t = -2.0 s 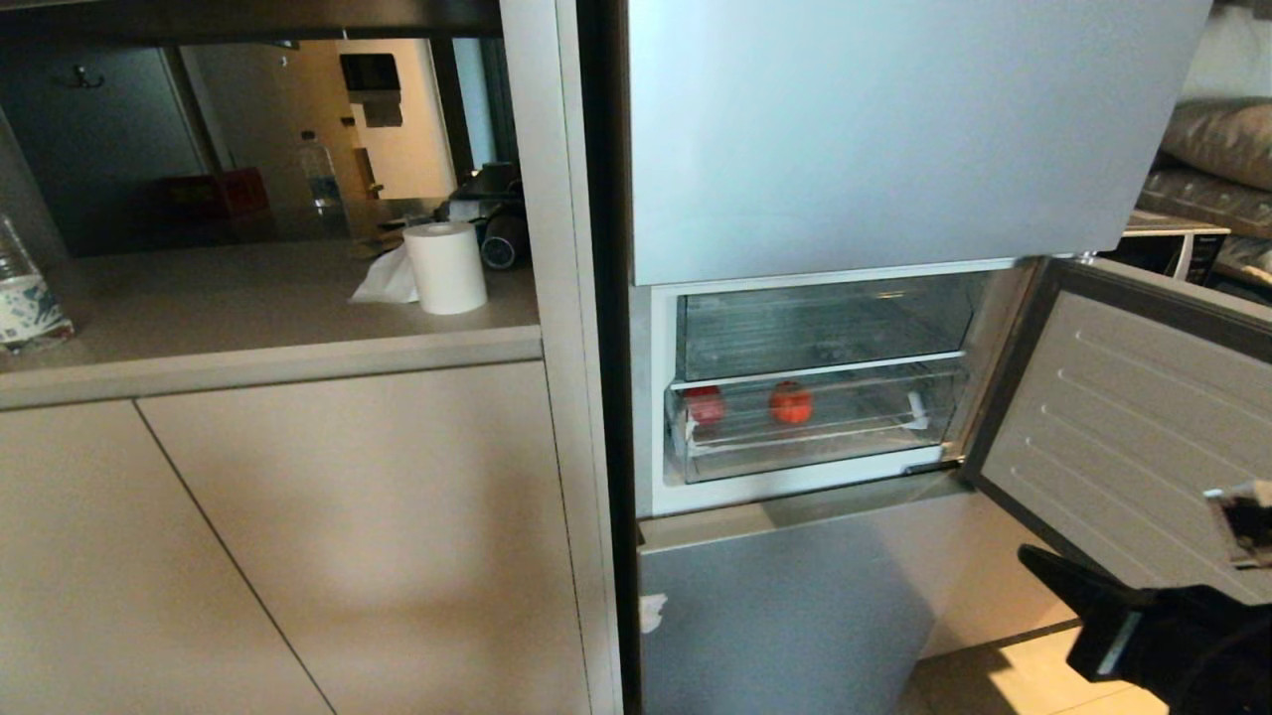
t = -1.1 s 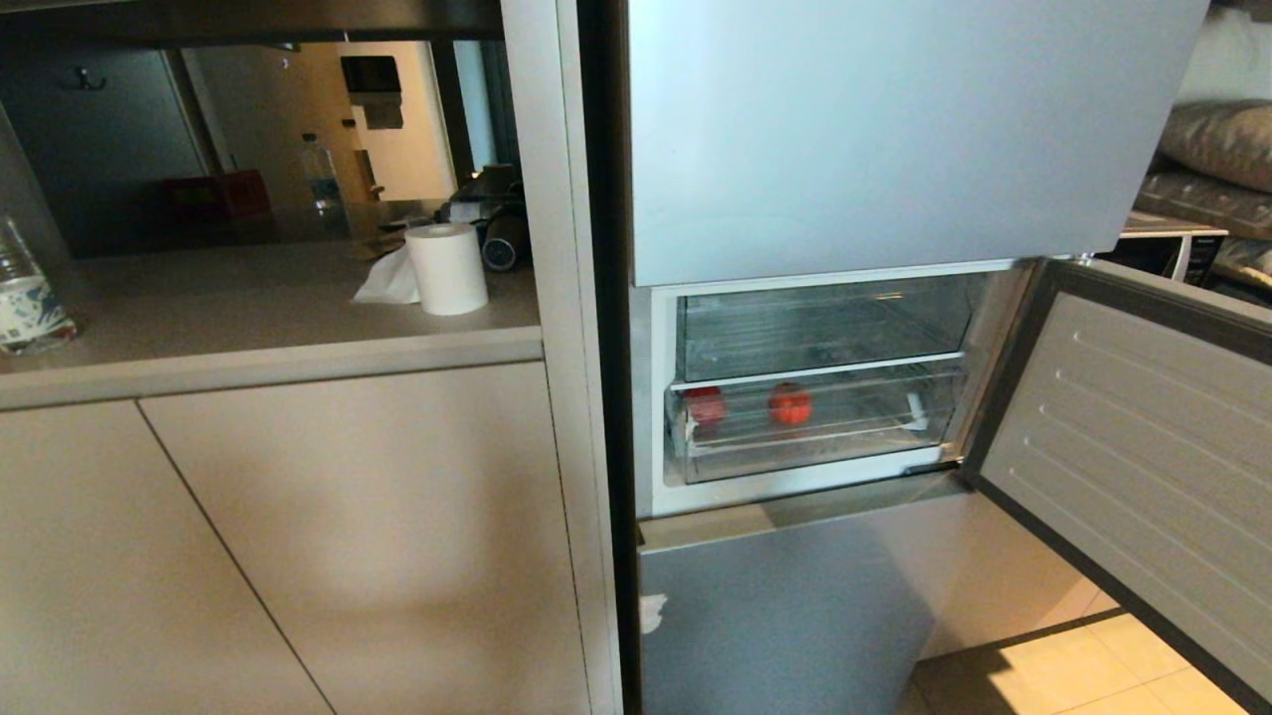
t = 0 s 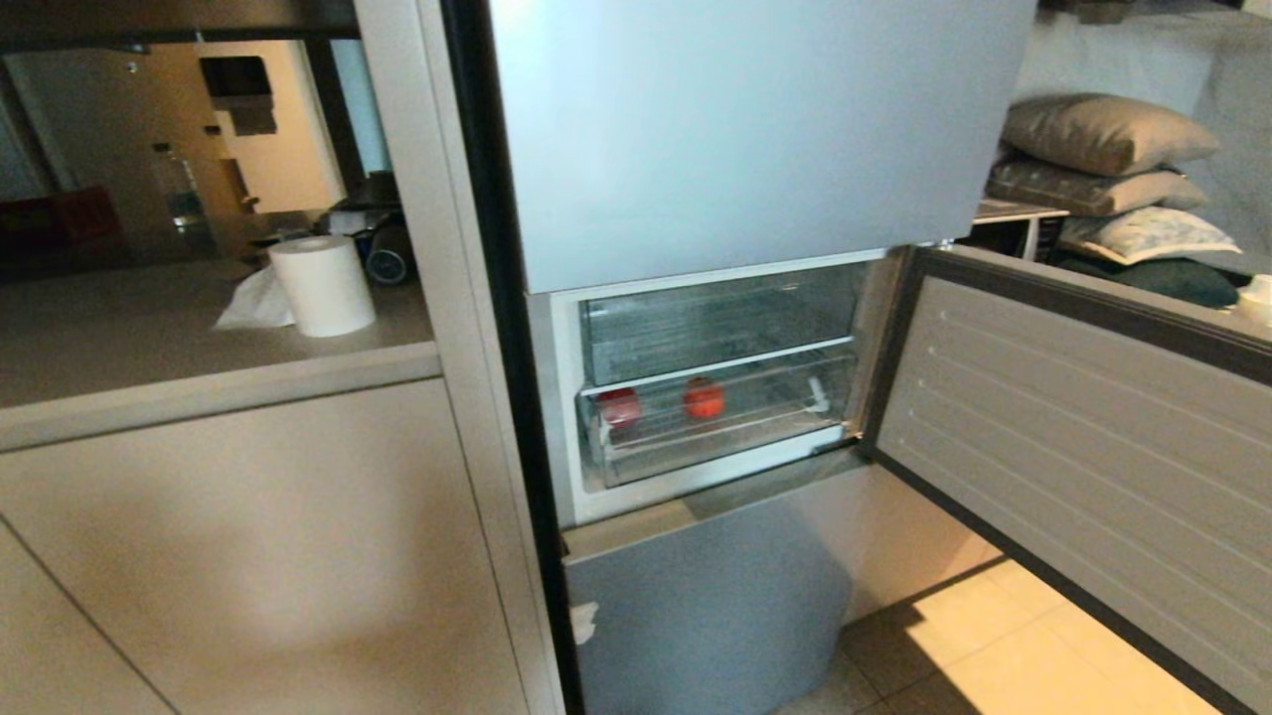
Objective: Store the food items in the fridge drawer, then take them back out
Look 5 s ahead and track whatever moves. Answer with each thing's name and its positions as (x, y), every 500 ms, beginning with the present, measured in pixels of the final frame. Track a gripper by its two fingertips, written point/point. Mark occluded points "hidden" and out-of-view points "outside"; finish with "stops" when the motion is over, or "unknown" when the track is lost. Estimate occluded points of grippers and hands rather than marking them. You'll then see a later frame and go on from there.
silver fridge door with white tape: (1093, 433) (976, 408) (934, 397) (934, 397) (934, 397) (934, 397) (934, 397) (934, 403) (929, 417) (916, 440) (877, 456)
clear plastic fridge drawer: (721, 411) (587, 414) (539, 419) stops
red apple: (618, 409) (490, 424) (441, 433) stops
small orange pumpkin: (704, 397) (578, 402) (535, 407) stops
robot's right gripper: outside outside outside outside outside outside (1240, 398)/(1240, 400) (1192, 405)/(1191, 406) (1178, 418)/(1178, 420) outside (1135, 377)/(1136, 379)

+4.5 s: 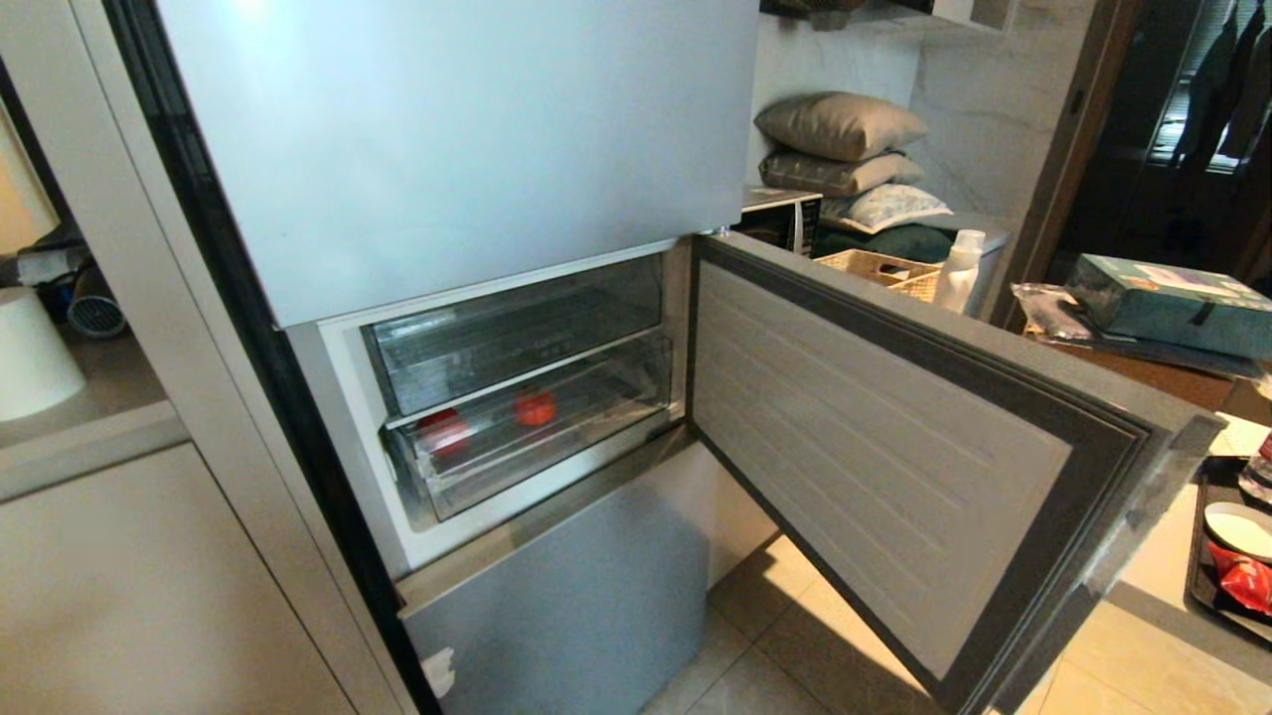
silver fridge door with white tape: (918, 439) (879, 455) (840, 470) (765, 470) (666, 460) (566, 449) (531, 426) (524, 413) stops
robot's right gripper: outside (1153, 376)/(1154, 377) (928, 392)/(930, 393) (765, 402)/(766, 402) (632, 366)/(633, 366) (598, 363)/(599, 363) (556, 340)/(557, 340) (556, 360)/(557, 360) (590, 350)/(591, 349) (929, 337)/(931, 336) outside

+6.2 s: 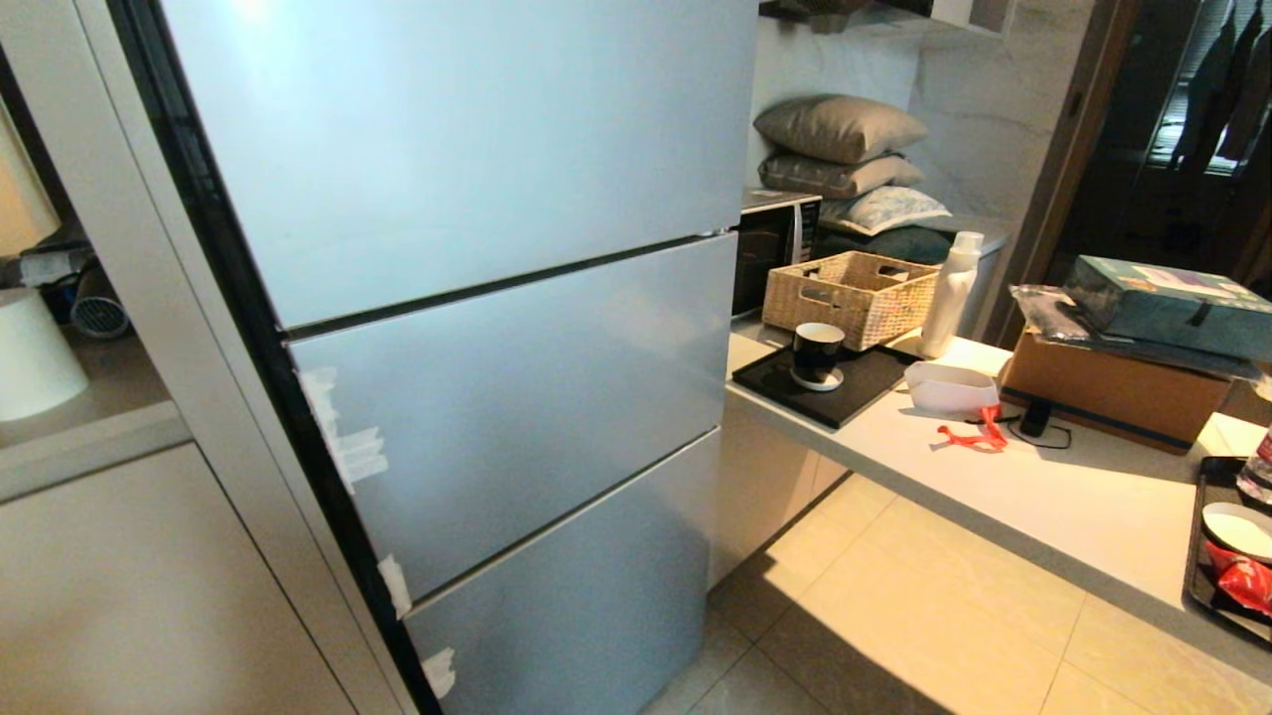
silver fridge door with white tape: (523, 411) (523, 411) (523, 411) (523, 411) (523, 411) (523, 411) (524, 411) (534, 428) (552, 446) (656, 476) (851, 467)
robot's left gripper: outside outside (214, 469)/(216, 466) (240, 425)/(242, 421) (244, 403)/(245, 400) (283, 403)/(284, 400) (314, 408)/(315, 405) (331, 427)/(332, 424) (359, 459)/(360, 456) (252, 497)/(253, 494) (158, 690)/(161, 690)

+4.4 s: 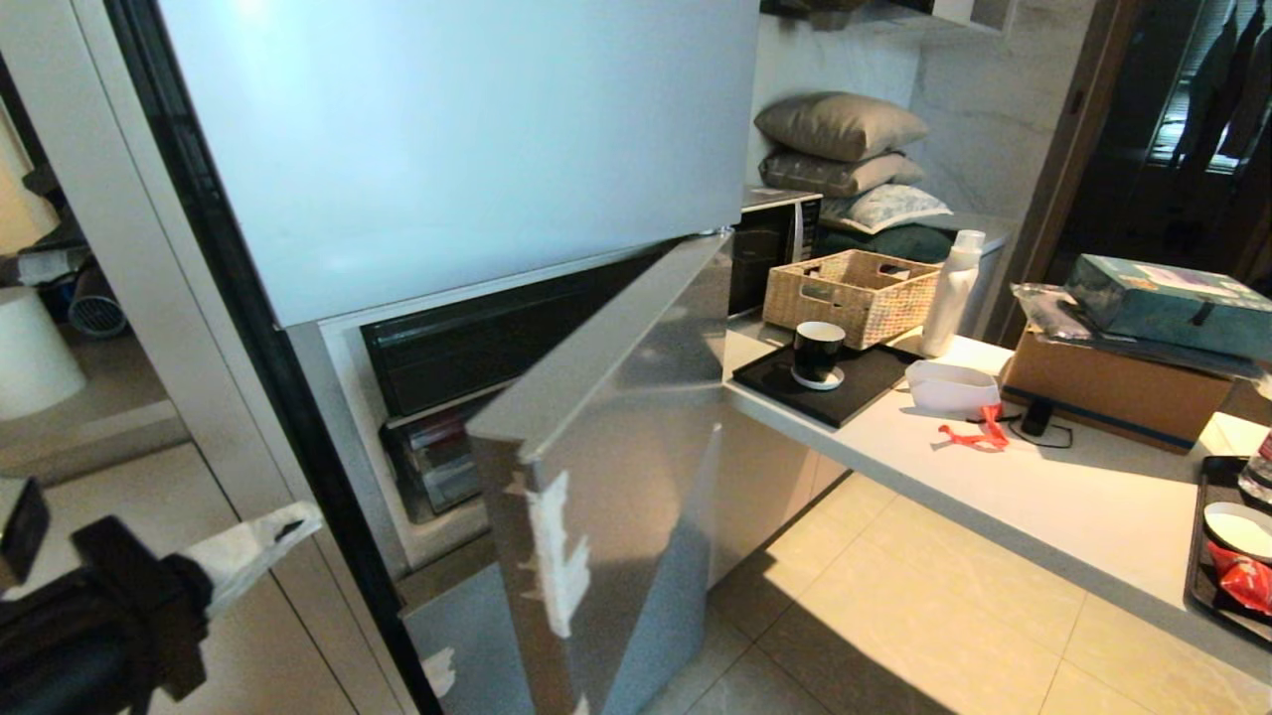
silver fridge door with white tape: (612, 477) (832, 471) (881, 444) (917, 416) (934, 406) (934, 413) (934, 415) (942, 417) (1064, 448) (1160, 474) (1206, 494)
clear plastic fridge drawer: (535, 415) (535, 415) (535, 415) (535, 415) (535, 415) (535, 415) (535, 415) (543, 415) (678, 408) (829, 416) (929, 436)
red apple: (441, 429) (441, 429) (441, 429) (441, 429) (441, 429) (441, 429) (441, 429) (450, 428) (577, 408) (717, 404) (798, 410)
small orange pumpkin: hidden (529, 403) (529, 403) (529, 403) (529, 403) (529, 403) (529, 403) (537, 402) (661, 394) (803, 402) (889, 417)
robot's left gripper: (291, 492)/(292, 489) (162, 648)/(165, 647) outside outside outside outside outside outside stops

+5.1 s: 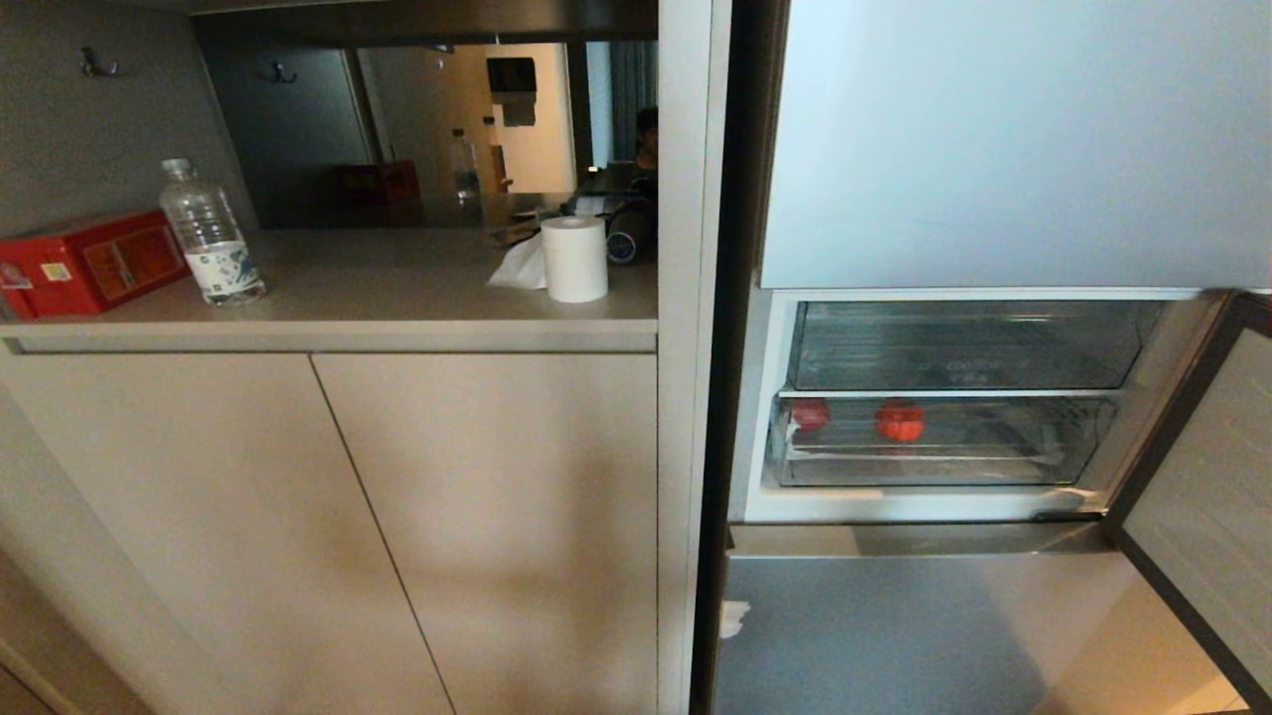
silver fridge door with white tape: (1212, 496) (1212, 496) (1215, 478) (1220, 442) (1225, 407) (1226, 392) stops
clear plastic fridge drawer: (942, 439) (942, 439) (947, 423) (957, 392) (967, 362) (972, 350) stops
red apple: (809, 411) (809, 411) (812, 397) (817, 370) (822, 343) (825, 332) stops
small orange pumpkin: (900, 419) (900, 419) (904, 405) (912, 379) (920, 353) (924, 342) stops
robot's right gripper: outside outside outside outside outside outside outside (1106, 491)/(1120, 490) (876, 392)/(935, 390) (819, 354)/(897, 354) (794, 343)/(874, 345)

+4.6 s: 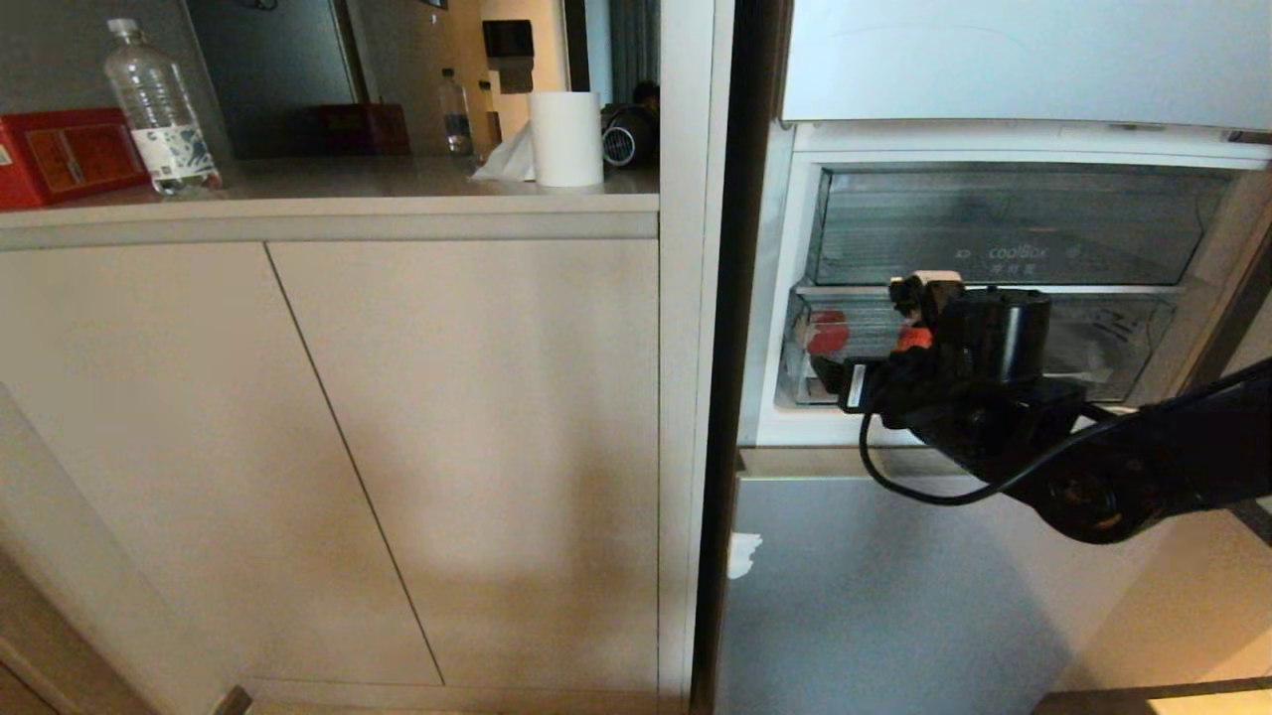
clear plastic fridge drawer: (972, 350) (972, 350) (972, 350) (972, 350) (972, 350) (975, 351) (990, 358) (1005, 366) (1024, 378) stops
red apple: (825, 332) (825, 332) (825, 332) (825, 332) (825, 332) (827, 334) (837, 345) (848, 356) (862, 375) (869, 391) (869, 391)
small orange pumpkin: (924, 342) (924, 342) (924, 342) (924, 342) (924, 342) (924, 342) hidden hidden hidden hidden (986, 393)
robot's right gripper: (811, 353)/(890, 353) (793, 340)/(874, 342) (785, 327)/(867, 331) (777, 326)/(857, 331) (782, 321)/(836, 325) (797, 322)/(798, 322) (807, 334)/(809, 334) (829, 363)/(831, 363) (835, 382)/(837, 383) (820, 405)/(874, 406) (890, 406)/(961, 408)

